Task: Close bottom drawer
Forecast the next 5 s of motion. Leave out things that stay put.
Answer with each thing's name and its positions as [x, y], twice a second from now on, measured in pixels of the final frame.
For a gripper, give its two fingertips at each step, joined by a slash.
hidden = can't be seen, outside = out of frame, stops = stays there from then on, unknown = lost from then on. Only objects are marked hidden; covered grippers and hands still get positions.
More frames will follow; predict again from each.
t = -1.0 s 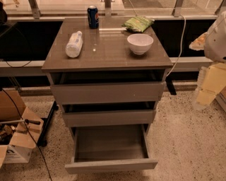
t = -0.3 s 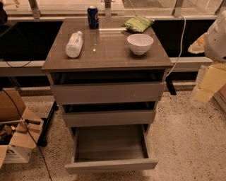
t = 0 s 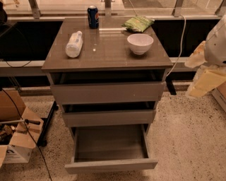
robot gripper with yellow fingers: [186, 65]/[189, 96] [184, 82]/[185, 93] [180, 92]/[181, 95] [169, 107]/[170, 112] [165, 112]/[165, 118] [161, 114]/[162, 119] [153, 119]/[154, 124] [145, 125]/[147, 129] [139, 127]/[141, 131] [135, 130]/[137, 133] [138, 138]/[140, 141]

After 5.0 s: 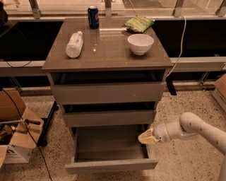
grey bottom drawer: [111, 149] [111, 149] [111, 149] [111, 149] [111, 149] [111, 146] [111, 143] [111, 142] [111, 139] [111, 135] [111, 133]
robot gripper with yellow fingers: [138, 138]/[140, 141] [137, 142]/[139, 146] [138, 151]/[139, 155] [138, 159]/[140, 163] [138, 167]/[140, 170] [137, 165]/[139, 169] [136, 164]/[138, 167] [134, 162]/[135, 165] [127, 153]/[129, 156] [126, 149]/[127, 153] [121, 140]/[123, 143]

